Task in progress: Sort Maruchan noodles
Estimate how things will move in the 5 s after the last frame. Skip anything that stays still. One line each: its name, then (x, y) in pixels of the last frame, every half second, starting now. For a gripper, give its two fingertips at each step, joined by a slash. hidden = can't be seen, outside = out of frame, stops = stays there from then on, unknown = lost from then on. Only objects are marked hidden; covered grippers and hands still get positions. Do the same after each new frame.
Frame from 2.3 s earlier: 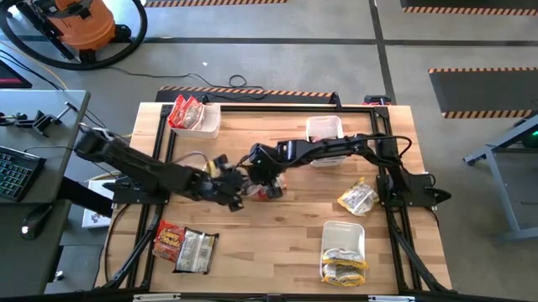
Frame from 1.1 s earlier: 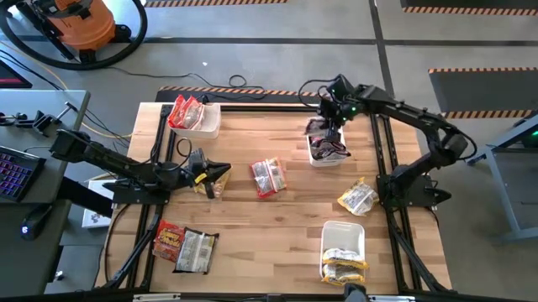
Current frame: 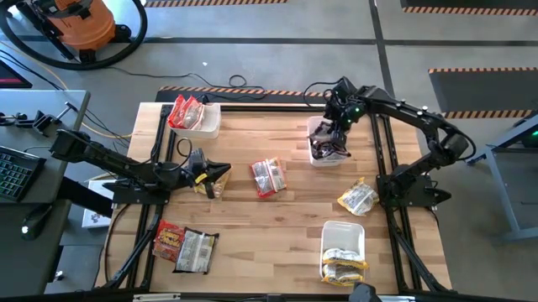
robot's right gripper: (328, 131)/(328, 131) (328, 135)/(328, 135) (333, 132)/(333, 132) (331, 137)/(331, 137) (328, 138)/(328, 137) (325, 132)/(326, 129) (322, 137)/(322, 137) (317, 140)/(318, 136) (322, 136)/(322, 136) (321, 143)/(321, 143) (319, 143)/(320, 141)

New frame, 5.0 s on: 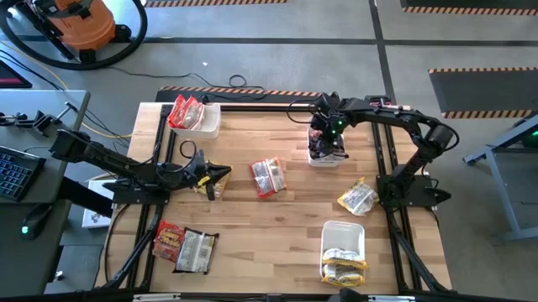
yellow noodle packet: (358, 198) (358, 198) (358, 198) (358, 198) (358, 198) (358, 198) (358, 198) (348, 199) (323, 195) (313, 192) (319, 191)
robot's left gripper: (231, 169)/(231, 170) (231, 170)/(231, 170) (232, 172)/(232, 173) (246, 181)/(246, 183) (252, 183)/(253, 189) (232, 174)/(234, 179) (236, 183)/(237, 186) (246, 187)/(246, 189) (270, 188)/(271, 193) (290, 191)/(291, 199) (301, 195)/(301, 200)
robot's right gripper: (319, 143)/(320, 141) (316, 132)/(318, 128) (317, 128)/(317, 128) (312, 152)/(312, 152) (311, 160)/(311, 160) (308, 169)/(308, 169) (321, 178)/(321, 178) (361, 206)/(361, 206) (319, 206)/(319, 206) (308, 196)/(308, 196) (304, 196)/(304, 196)

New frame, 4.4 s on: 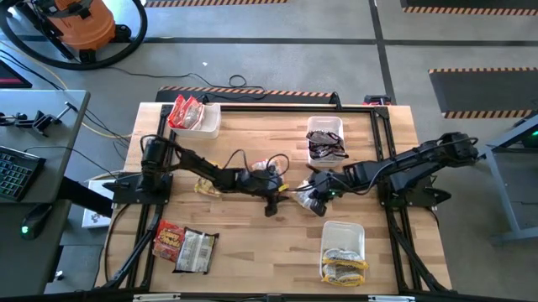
yellow noodle packet: (312, 192) (318, 192) (323, 190) (326, 187) (328, 183) (327, 182) (319, 187) (311, 192) (307, 190) (305, 191) (304, 193)
robot's left gripper: (289, 191)/(290, 199) (299, 193)/(299, 201) (305, 196)/(305, 196) (308, 191)/(308, 191) (313, 188)/(313, 188) (312, 191)/(312, 191) (312, 199)/(312, 199) (308, 205)/(308, 205) (297, 193)/(297, 193) stops
robot's right gripper: (308, 197)/(308, 197) (305, 196)/(305, 196) (313, 190)/(313, 190) (318, 202)/(322, 196) (313, 201)/(322, 189) (318, 195)/(328, 182) (318, 185)/(330, 175) (319, 195)/(317, 179) (322, 193)/(322, 177) (309, 186)/(307, 171) (304, 199)/(297, 187)

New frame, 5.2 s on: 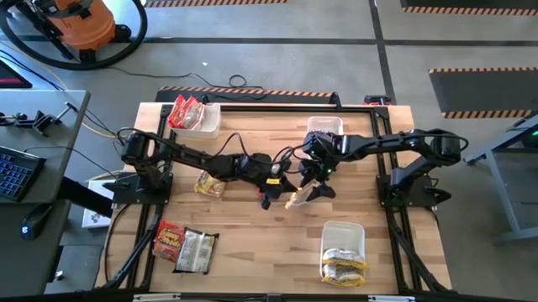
yellow noodle packet: (303, 194) (297, 197) (301, 205) (322, 221) (323, 220) (296, 195) (270, 170) (262, 155) (255, 140) (258, 149) (266, 169)
robot's left gripper: (298, 190)/(298, 190) (298, 186)/(298, 186) (286, 181)/(286, 181) (265, 173)/(265, 173) (264, 176)/(264, 176) (264, 175)/(264, 175) (260, 170)/(262, 178) (250, 160)/(256, 170) (251, 154)/(256, 163) (255, 157)/(256, 159) (255, 158)/(255, 158)
robot's right gripper: (306, 201)/(300, 190) (304, 203)/(302, 196) (301, 202)/(300, 200) (319, 204)/(319, 201) (345, 239)/(346, 237) (324, 227)/(325, 225) (274, 171)/(275, 171) (259, 144)/(260, 145) (257, 143)/(258, 144) (257, 152)/(258, 152) (276, 167)/(279, 161)

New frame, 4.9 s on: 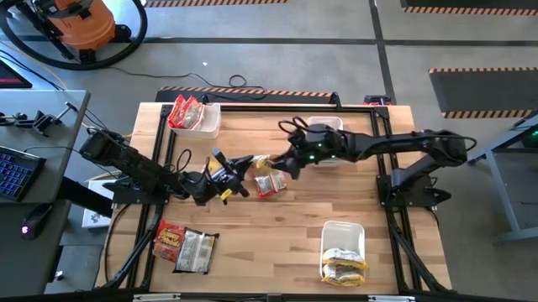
yellow noodle packet: (264, 166) (274, 180) (266, 173) (266, 176) (288, 190) (310, 205) (328, 223) (338, 246) (340, 252) (341, 252) (345, 248)
robot's left gripper: (254, 157)/(254, 157) (263, 168)/(263, 168) (264, 164)/(264, 164) (259, 161)/(259, 161) (249, 157)/(251, 161) (249, 161)/(250, 164) stops
robot's right gripper: (269, 166)/(272, 162) (284, 179)/(285, 165) (266, 182)/(267, 168) (262, 177)/(262, 170) (266, 171)/(266, 169) (298, 187)/(298, 185) (342, 232)/(342, 230) (350, 246)/(350, 245) (349, 253)/(349, 251) (349, 264)/(350, 256) (343, 261)/(343, 255)

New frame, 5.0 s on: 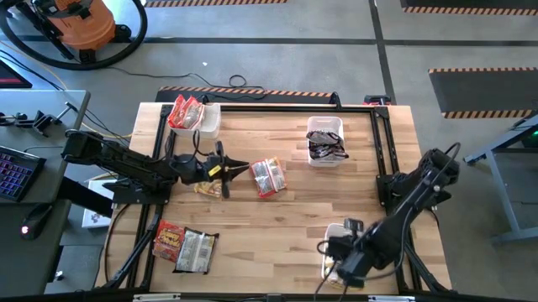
red noodle packet: (268, 177) (268, 177) (270, 177) (273, 177) (278, 179) (278, 177) (278, 178) (275, 154) (270, 133) (261, 113) (260, 111)
robot's left gripper: (250, 164)/(250, 166) (251, 168)/(252, 172) (257, 177)/(258, 186) (268, 184)/(268, 189) (275, 184)/(275, 184) (277, 178)/(277, 178) (278, 179)/(278, 179) (270, 174)/(270, 178) (252, 150)/(252, 152) (255, 121)/(252, 124) (258, 117)/(257, 122)
robot's right gripper: (343, 261)/(343, 255) (298, 224)/(298, 224) (287, 200)/(287, 197) (287, 195)/(286, 187) (288, 194)/(289, 183) (286, 187)/(289, 173) (281, 183)/(283, 175) (282, 156)/(283, 154) (280, 134)/(281, 132) (270, 112)/(271, 110) (268, 111)/(269, 109)

